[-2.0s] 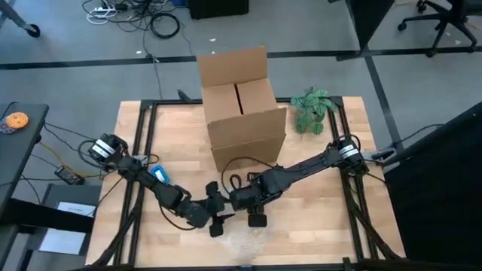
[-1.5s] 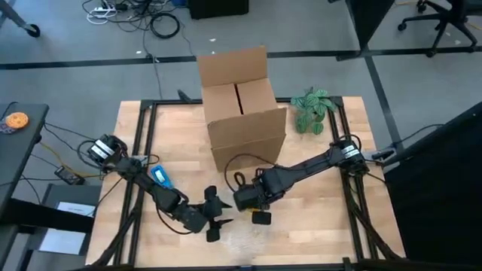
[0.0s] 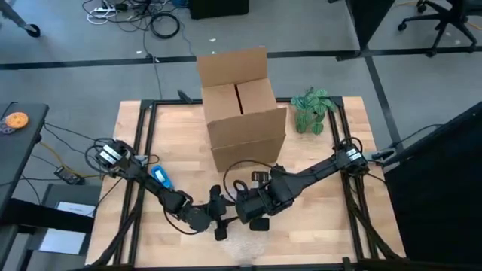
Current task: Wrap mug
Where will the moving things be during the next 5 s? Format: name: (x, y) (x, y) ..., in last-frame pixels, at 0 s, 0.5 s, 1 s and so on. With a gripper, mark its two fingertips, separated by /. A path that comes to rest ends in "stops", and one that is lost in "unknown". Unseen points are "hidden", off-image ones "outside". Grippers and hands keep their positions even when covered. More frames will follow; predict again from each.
clear bubble wrap sheet: (246, 230) (246, 230) (245, 229) (245, 229) (245, 228) (244, 226) (243, 224) (241, 223) (239, 222) (236, 220) (234, 216)
left gripper: (238, 203)/(240, 217) (238, 203)/(240, 217) (238, 203)/(240, 218) (239, 204)/(241, 218) (240, 204)/(241, 218) (241, 205)/(243, 218) (238, 206)/(241, 219) (232, 211)/(234, 224) (226, 215)/(227, 228) (217, 215)/(219, 227) (209, 219)/(209, 230)
right gripper: (246, 202)/(247, 211) (246, 203)/(247, 212) (245, 204)/(247, 214) (244, 207)/(246, 217) (243, 212)/(246, 222) (247, 231)/(250, 242) (254, 250)/(257, 260) (253, 248)/(255, 256) (251, 246)/(253, 252) (254, 240)/(255, 244) (257, 234)/(258, 237)

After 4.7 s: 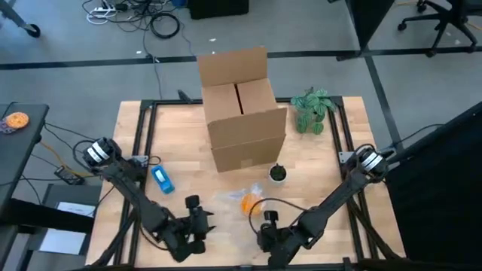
orange mug: (252, 203) (252, 203) (252, 203) (252, 203) (253, 203) hidden hidden hidden hidden (261, 198) (260, 197)
clear bubble wrap sheet: (235, 218) (233, 215) (231, 212) (234, 213) (236, 212) (243, 209) (250, 205) (252, 204) (254, 203) stops
left gripper: (214, 214)/(216, 226) (207, 220)/(207, 231) (202, 221)/(201, 232) (204, 228)/(204, 232) (214, 232)/(214, 234) (230, 225)/(230, 227) (247, 217)/(247, 218) (253, 211)/(253, 212) (257, 205)/(257, 207) stops
right gripper: (257, 237)/(258, 239) (258, 233)/(259, 236) (259, 230)/(260, 233) (257, 228)/(258, 230) (254, 210)/(255, 213) (252, 206)/(253, 208) (251, 205)/(252, 207) (255, 202)/(255, 205) (258, 204)/(259, 211) (258, 210)/(258, 218) (258, 207)/(258, 213)

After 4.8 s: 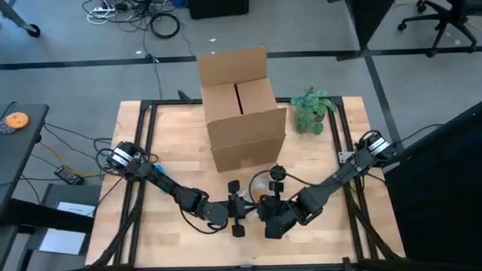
clear bubble wrap sheet: (255, 199) (254, 199) (251, 200) (252, 200) (254, 202) (256, 205) stops
left gripper: (258, 205)/(258, 207) (258, 204)/(258, 207) (243, 209)/(243, 211) (238, 204)/(240, 210) (238, 206)/(240, 213) (247, 219)/(247, 222) (250, 219)/(250, 221) (254, 223)/(254, 225) (255, 226)/(255, 227) (253, 226)/(253, 227) (252, 224)/(252, 225)
right gripper: (258, 207)/(258, 215) (258, 206)/(258, 212) (257, 202)/(258, 205) (257, 202)/(258, 205) (256, 203)/(257, 206) (256, 203)/(256, 206) (265, 212)/(266, 217) (275, 216)/(274, 226) (275, 219)/(275, 231) (268, 217)/(270, 230) (259, 211)/(262, 222)

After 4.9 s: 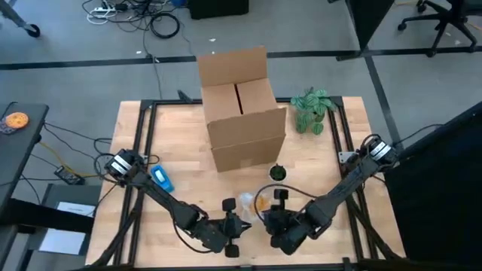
clear bubble wrap sheet: (257, 209) (255, 205) (256, 205) (257, 204) (258, 203) hidden hidden hidden hidden (252, 193) (254, 201)
left gripper: (252, 224)/(252, 226) (252, 221)/(252, 222) (253, 215)/(253, 217) (254, 210)/(254, 212) (255, 205)/(255, 207) (257, 203)/(257, 205) (259, 201)/(259, 203) (259, 199)/(259, 201) (252, 197)/(252, 199) (236, 221)/(236, 223) (230, 225)/(230, 227)
right gripper: (261, 212)/(264, 224) (252, 207)/(257, 217) (254, 205)/(258, 214) (255, 202)/(259, 212) (257, 200)/(260, 209) (258, 199)/(261, 208) (259, 199)/(261, 208) (259, 197)/(262, 206) (257, 192)/(260, 201) (256, 189)/(258, 198) (256, 194)/(258, 203)

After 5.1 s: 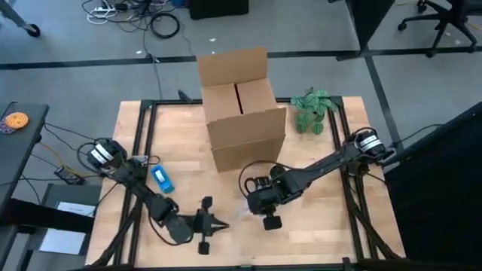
left gripper: (230, 224)/(230, 227) (230, 225)/(230, 227) (232, 223)/(232, 224) (233, 231)/(233, 233) (244, 218)/(244, 220) (248, 210)/(248, 212) (249, 206)/(249, 208) (249, 205)/(249, 207) (249, 204)/(249, 206) stops

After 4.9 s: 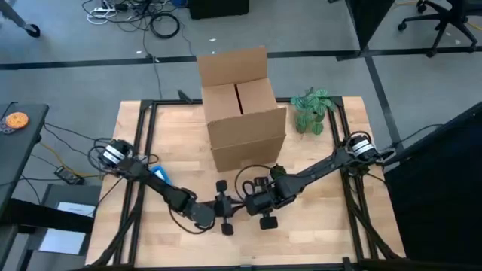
clear bubble wrap sheet: (252, 200) (254, 201) (255, 201) (255, 202) (258, 204) (261, 207) (259, 207) (259, 206) (261, 206) stops
left gripper: (246, 202)/(246, 205) (250, 194)/(250, 196) (248, 198)/(248, 200) (252, 203)/(252, 206) (257, 186)/(258, 189) (247, 196)/(247, 198) (248, 218)/(248, 219) (255, 221)/(255, 224) (258, 214)/(258, 215) (258, 206)/(258, 209) (260, 205)/(260, 206)
right gripper: (253, 197)/(255, 207) (253, 200)/(256, 209) (254, 202)/(257, 211) (254, 202)/(257, 211) (255, 204)/(258, 213) (262, 202)/(265, 212) (257, 202)/(260, 211) (257, 201)/(259, 211) (261, 198)/(263, 208) (258, 201)/(260, 210) (264, 196)/(266, 205)

